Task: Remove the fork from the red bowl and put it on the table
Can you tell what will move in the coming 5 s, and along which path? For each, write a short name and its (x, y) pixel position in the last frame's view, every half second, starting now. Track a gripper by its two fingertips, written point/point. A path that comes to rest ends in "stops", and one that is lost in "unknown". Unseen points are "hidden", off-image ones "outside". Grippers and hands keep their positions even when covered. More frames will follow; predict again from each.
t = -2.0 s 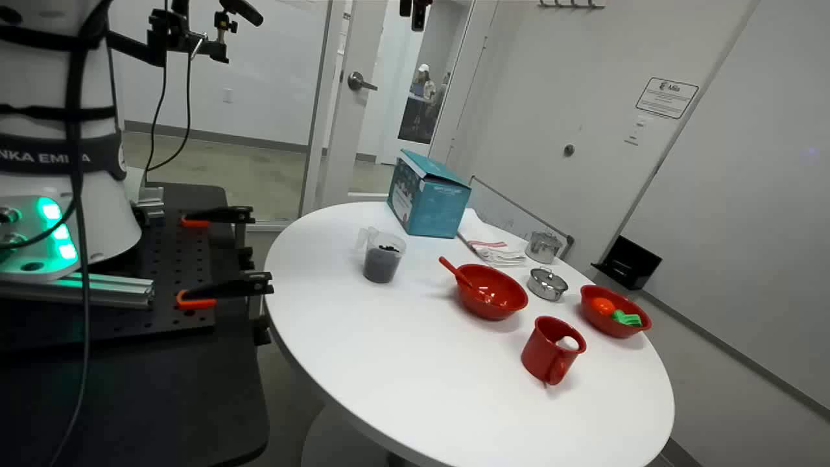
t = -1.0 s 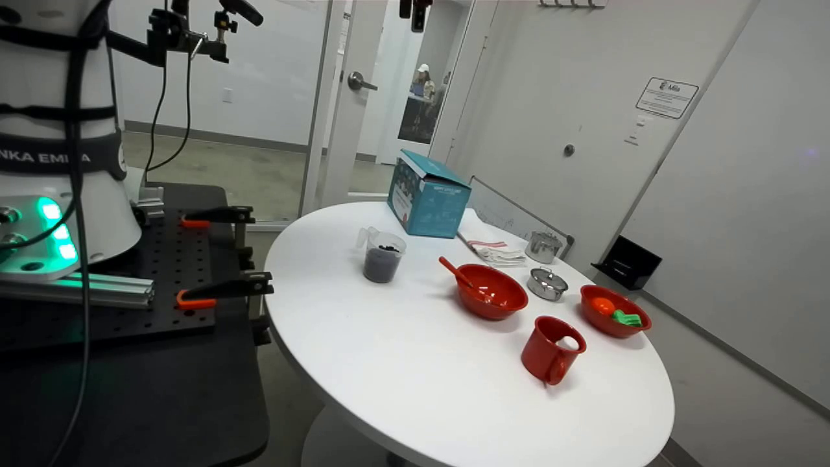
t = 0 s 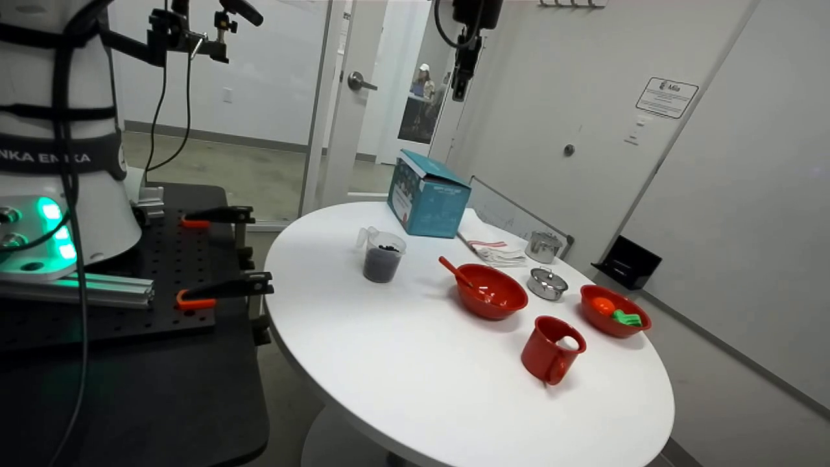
gripper: (458, 102)/(456, 91) (448, 109)/(446, 98) (446, 152)/(447, 140) (453, 185)/(454, 173) (460, 213)/(458, 203) (456, 214)/(454, 204) (458, 235)/(453, 224) (464, 257)/(456, 244) (454, 276)/(445, 261) (434, 283)/(430, 274) (454, 270)/(447, 258)

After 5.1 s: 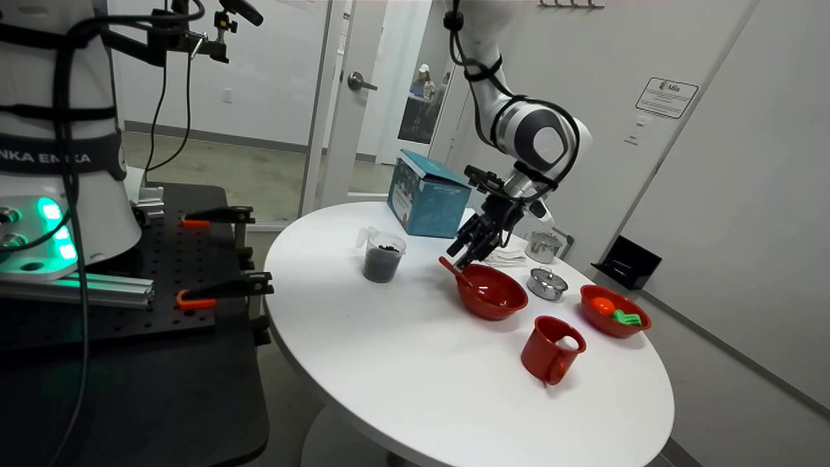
red-handled fork: (464, 279) (464, 279) (464, 279) (464, 279) (471, 271) (482, 258) (493, 246) (490, 229) (469, 225) (472, 216) (445, 166)
gripper: (457, 269)/(449, 256) (456, 265)/(453, 260) (458, 267)/(451, 255) (457, 269)/(448, 254) (448, 271)/(443, 263) (448, 265)/(447, 262) (464, 236)/(463, 233) (464, 215)/(464, 214) (437, 213)/(438, 213) (449, 215)/(448, 214) (420, 160)/(417, 160)

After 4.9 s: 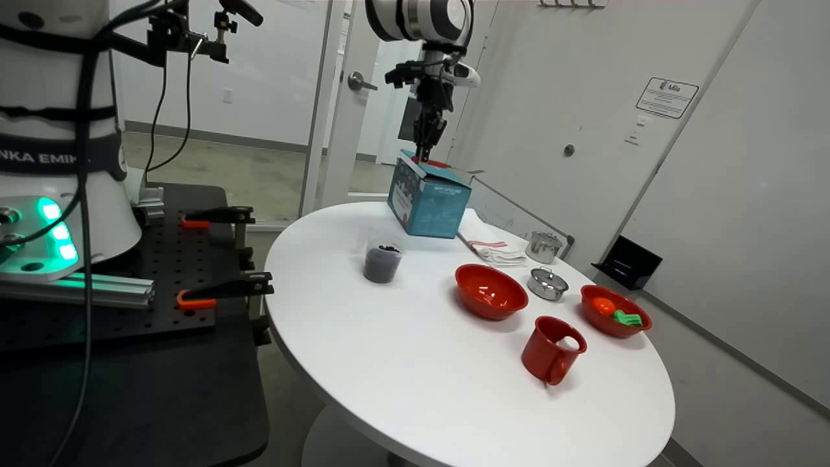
red-handled fork: (446, 166) (438, 166) (454, 189) (457, 205) (460, 230) (455, 248) (447, 254) (453, 256) stops
gripper: (424, 165)/(420, 164) (417, 166)/(413, 165) (429, 185)/(427, 182) (434, 201)/(432, 198) (440, 223)/(438, 220) (435, 241)/(433, 238) (430, 247)/(427, 244) (435, 251)/(432, 248) (433, 261)/(430, 257) (445, 260)/(435, 248) (475, 240)/(457, 225)

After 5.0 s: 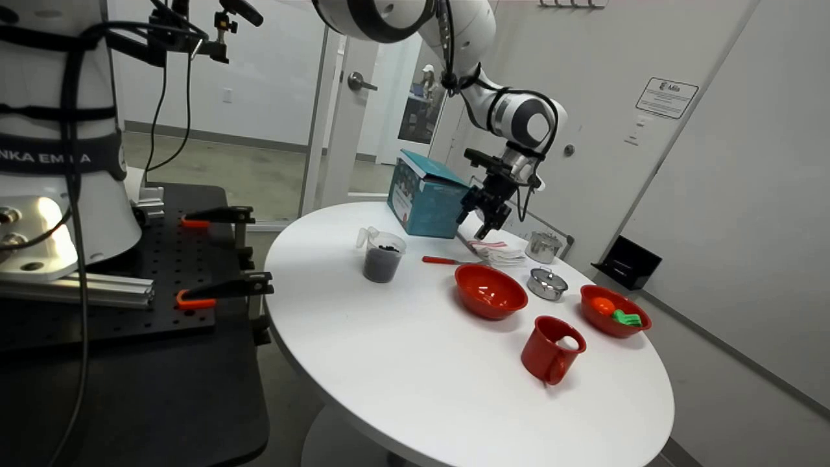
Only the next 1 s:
gripper: (475, 240)/(457, 225) (506, 223)/(481, 210) (533, 219)/(508, 203)

